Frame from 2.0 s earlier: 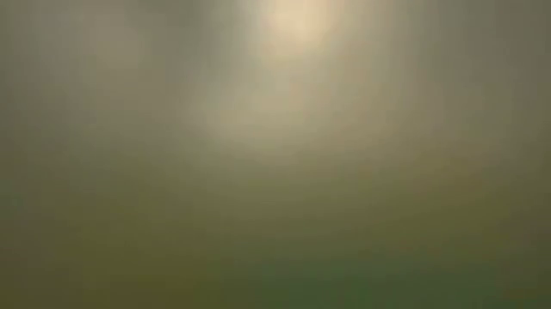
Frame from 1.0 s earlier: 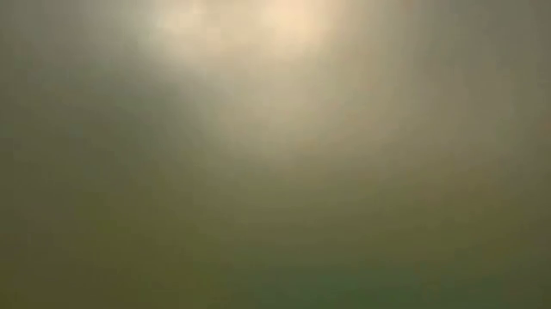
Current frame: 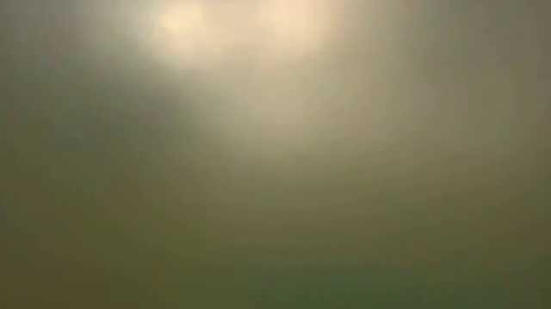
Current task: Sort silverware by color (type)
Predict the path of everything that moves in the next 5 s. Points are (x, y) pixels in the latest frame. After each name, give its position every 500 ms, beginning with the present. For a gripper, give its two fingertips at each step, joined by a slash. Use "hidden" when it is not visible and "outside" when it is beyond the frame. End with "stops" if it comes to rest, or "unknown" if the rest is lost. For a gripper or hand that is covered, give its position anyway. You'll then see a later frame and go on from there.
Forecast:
robot's left gripper: (98, 199)/(94, 200) (118, 185)/(118, 185) (222, 96)/(223, 96) (274, 97)/(274, 96) (245, 99)/(245, 94) (104, 84)/(99, 79) outside outside outside outside outside

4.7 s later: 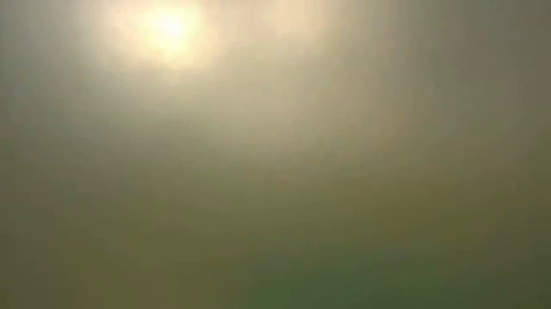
robot's left gripper: outside outside (29, 99)/(22, 98) outside outside (199, 6)/outside (54, 75)/(48, 62) outside outside outside outside
robot's right gripper: (425, 135)/(429, 134) (421, 134)/(425, 134) (410, 132)/(414, 132) (408, 131)/(412, 132) (412, 132)/(415, 132) (411, 132)/(414, 132) (407, 131)/(412, 132) (399, 128)/(406, 130) stops

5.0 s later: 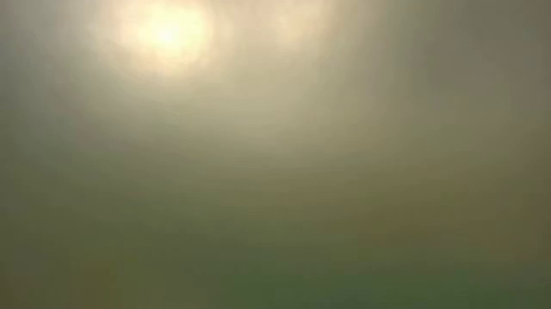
robot's left gripper: outside outside (73, 181)/(77, 181) (142, 102)/(145, 101) (141, 98)/(142, 98) (193, 37)/(194, 34) outside (250, 21)/outside outside outside outside
robot's right gripper: (397, 127)/(403, 129) (396, 127)/(403, 129) (396, 127)/(402, 129) (392, 126)/(399, 128) (392, 126)/(399, 128) (391, 125)/(398, 128) (390, 125)/(397, 127) (389, 124)/(396, 127) stops

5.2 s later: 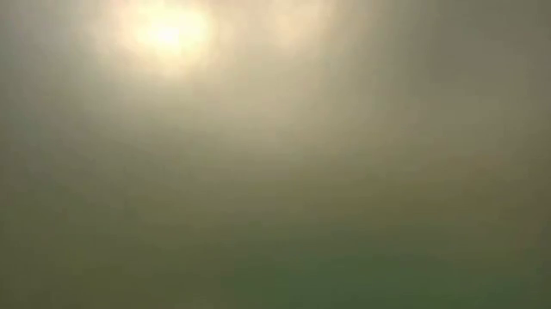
robot's left gripper: outside outside outside (144, 19)/(144, 15) (243, 48)/(247, 39) (229, 45)/(237, 32) (206, 112)/(210, 108) (179, 150)/(184, 149) (169, 165)/(176, 166) (157, 183)/(163, 184) (169, 172)/(174, 173)

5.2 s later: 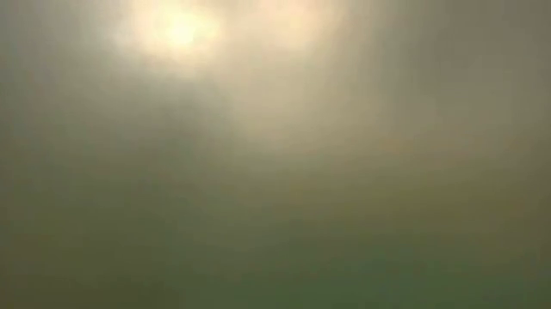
robot's left gripper: (169, 168)/(175, 170) (147, 175)/(153, 178) (146, 177)/(148, 181) (142, 190)/(143, 192) (152, 187)/(152, 187) (164, 176)/(164, 176) (183, 157)/(183, 157) (234, 82)/(234, 82) outside outside outside
robot's right gripper: (382, 121)/(389, 124) (380, 120)/(387, 123) (384, 122)/(391, 125) (384, 122)/(390, 125) (384, 122)/(389, 124) (384, 122)/(389, 124) (384, 122)/(389, 124) (384, 122)/(389, 124) (383, 122)/(389, 124) (372, 115)/(377, 119) (338, 88)/(344, 94)

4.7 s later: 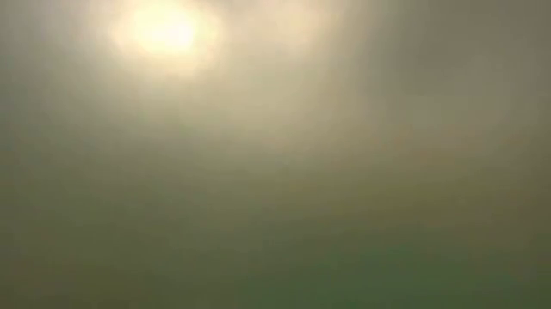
robot's left gripper: outside outside outside outside outside (306, 13)/(306, 13) (324, 20)/(324, 20) (333, 4)/(333, 4) outside outside outside
robot's right gripper: (365, 111)/(370, 115) (322, 68)/(327, 76) (316, 66)/(322, 75) (316, 66)/(322, 75) (329, 27)/(332, 36) (318, 16)/(324, 36) (318, 17)/(324, 35) (319, 19)/(324, 34) (328, 16)/(333, 31) (359, 39)/(359, 40) (413, 68)/(413, 68)

